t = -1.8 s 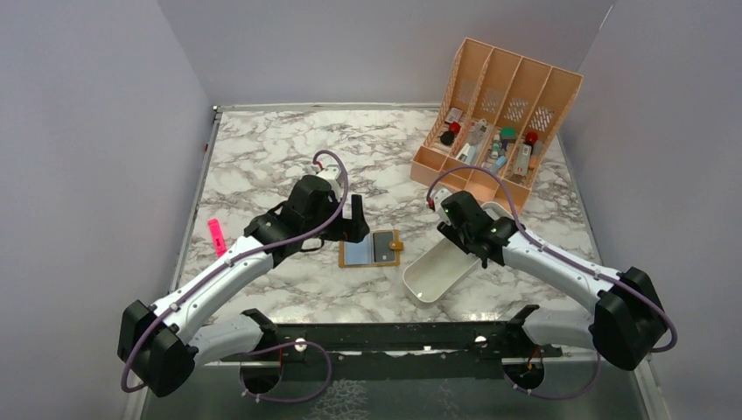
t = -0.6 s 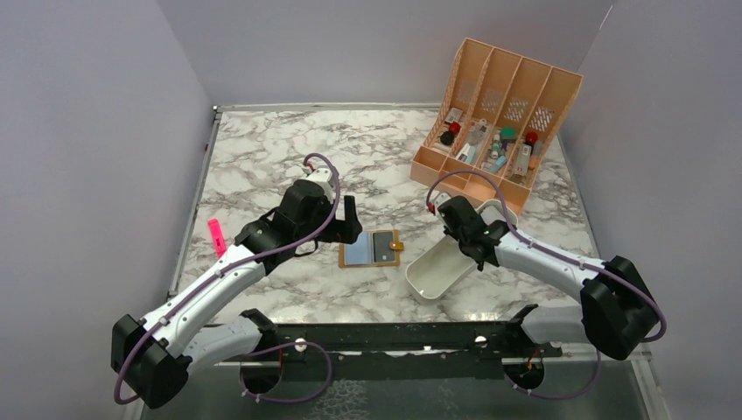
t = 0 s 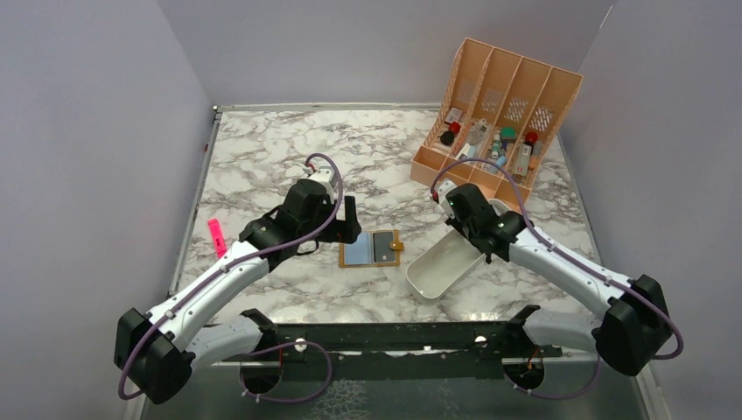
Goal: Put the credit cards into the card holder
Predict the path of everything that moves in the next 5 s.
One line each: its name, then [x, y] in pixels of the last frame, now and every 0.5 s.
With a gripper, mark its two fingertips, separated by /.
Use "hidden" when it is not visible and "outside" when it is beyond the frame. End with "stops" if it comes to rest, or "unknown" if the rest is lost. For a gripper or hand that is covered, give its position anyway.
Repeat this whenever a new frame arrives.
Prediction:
black credit card: hidden hidden [412, 209] [394, 223] [378, 239] [378, 240] [378, 240] [378, 239] [376, 240] stops
robot's left gripper: [326, 224]/[358, 228] [331, 236]/[360, 237] [354, 242]/[371, 235] [341, 238]/[348, 235] [340, 247]/[340, 247] stops
robot's right gripper: [477, 223]/[478, 222] [465, 212]/[465, 212] [421, 201]/[421, 201] [397, 219]/[397, 219] [379, 233]/[379, 233] [381, 233]/[381, 233] [377, 234]/[377, 234] [380, 231]/[380, 231] [379, 234]/[379, 234] [377, 236]/[377, 236] [373, 238]/[373, 238]

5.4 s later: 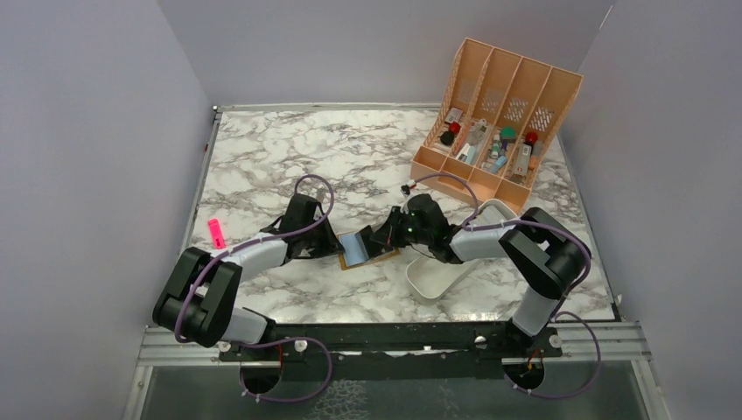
robot's left gripper: [342, 249]/[343, 249] [342, 249]/[343, 248] [342, 249]/[344, 248] [343, 247]/[345, 246] [341, 243]/[345, 242] [345, 243]/[351, 240] [347, 243]/[354, 240] [345, 244]/[353, 241] [345, 245]/[354, 241] [348, 244]/[359, 240] [353, 241]/[363, 237]

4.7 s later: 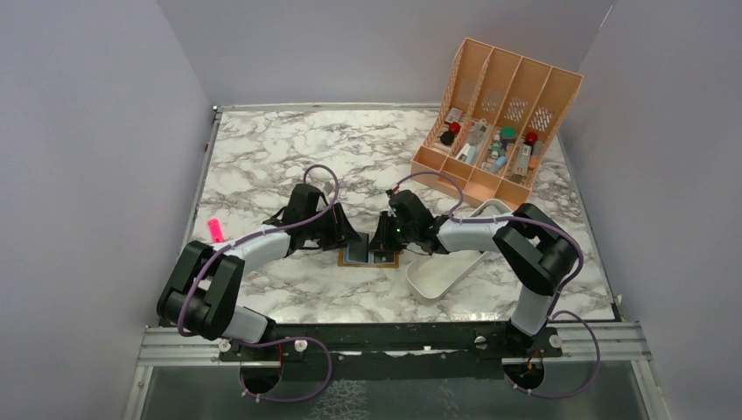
black credit card: [359, 247] [368, 247] [377, 246] [384, 247] stops
robot's left gripper: [350, 243]/[361, 238] [356, 240]/[366, 235] [371, 239]/[380, 236] [381, 240]/[391, 237] [373, 233]/[387, 231] [349, 226]/[377, 226] [335, 221]/[364, 222] stops
robot's right gripper: [370, 247]/[371, 248] [371, 246]/[375, 246] [385, 227]/[394, 226] [432, 200]/[447, 197] [461, 204]/[478, 194] [472, 223]/[490, 209] [472, 232]/[488, 217] [477, 236]/[490, 223] [480, 229]/[489, 221] [482, 227]/[485, 223] [479, 224]/[481, 222]

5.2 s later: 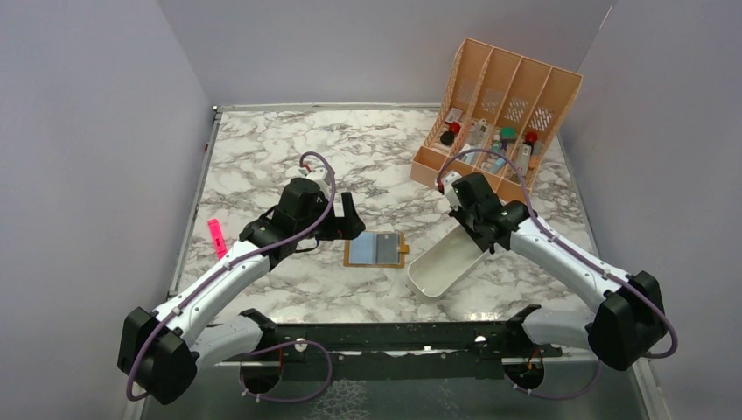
black credit card: hidden hidden [421, 208] [395, 227] [381, 239] [378, 241] [375, 237] [376, 230] [377, 225] [374, 224] [369, 231]
robot's left gripper: [334, 226]/[364, 226] [340, 232]/[368, 231] [351, 237]/[358, 236] [347, 245]/[347, 245] [346, 249]/[346, 249] [347, 251]/[347, 251] [348, 251]/[348, 251] [356, 235]/[367, 231] [362, 223]/[372, 218] [370, 221]/[370, 221] [366, 229]/[366, 229]
robot's right gripper: [478, 221]/[479, 220] [463, 208]/[463, 208] [421, 199]/[421, 199] [397, 219]/[397, 219] [384, 235]/[384, 235] [380, 236]/[380, 236] [376, 235]/[376, 235] [379, 225]/[379, 225] [384, 218]/[384, 218] [381, 217]/[382, 218] [386, 202]/[398, 203]

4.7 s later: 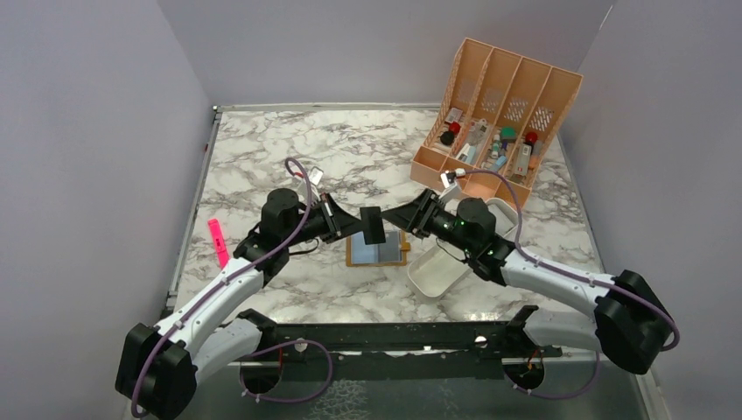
black credit card: [372, 225] [366, 236] [364, 244] [365, 245] [369, 245] [370, 246] stops
robot's left gripper: [367, 224]/[367, 224] [364, 236]/[364, 236] [359, 242]/[359, 242] [362, 243]/[362, 243] [365, 241]/[365, 241] [367, 243]/[367, 243] stops
robot's right gripper: [383, 211]/[390, 214] [385, 209]/[398, 209] [387, 222]/[397, 221] [391, 232]/[400, 231] stops

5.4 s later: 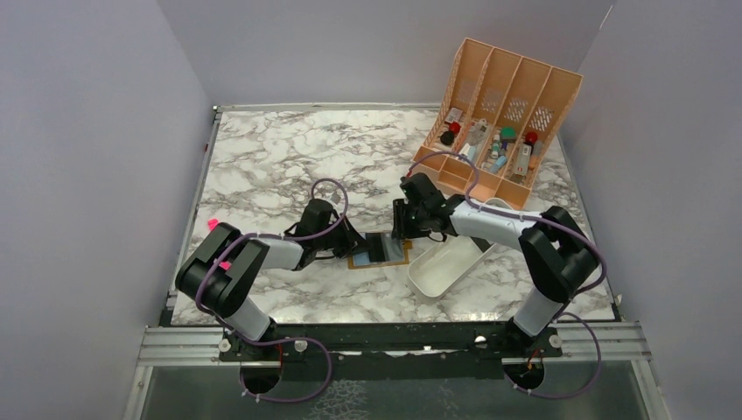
tan card holder with clear sleeves: [378, 249] [368, 248] [358, 246] [356, 245] [357, 243] [357, 242] [357, 242] [358, 243] [364, 244] stops
black credit card: [392, 246] [381, 245] [371, 245] [369, 244] [370, 242] [371, 241] [371, 241] [372, 242] [378, 242] stops
black credit card: [376, 247] [365, 246] [353, 244] [352, 243] [353, 242] [354, 241] [354, 241] [355, 242] [361, 242] stops
robot's right gripper: [393, 236]/[405, 235] [387, 237]/[398, 237] [379, 239]/[388, 240] [382, 241]/[388, 241] [381, 240]/[386, 240] [382, 236]/[389, 236] [390, 236]/[396, 236] [390, 234]/[394, 233] [388, 232]/[393, 232] [389, 231]/[394, 231] [396, 223]/[404, 222]

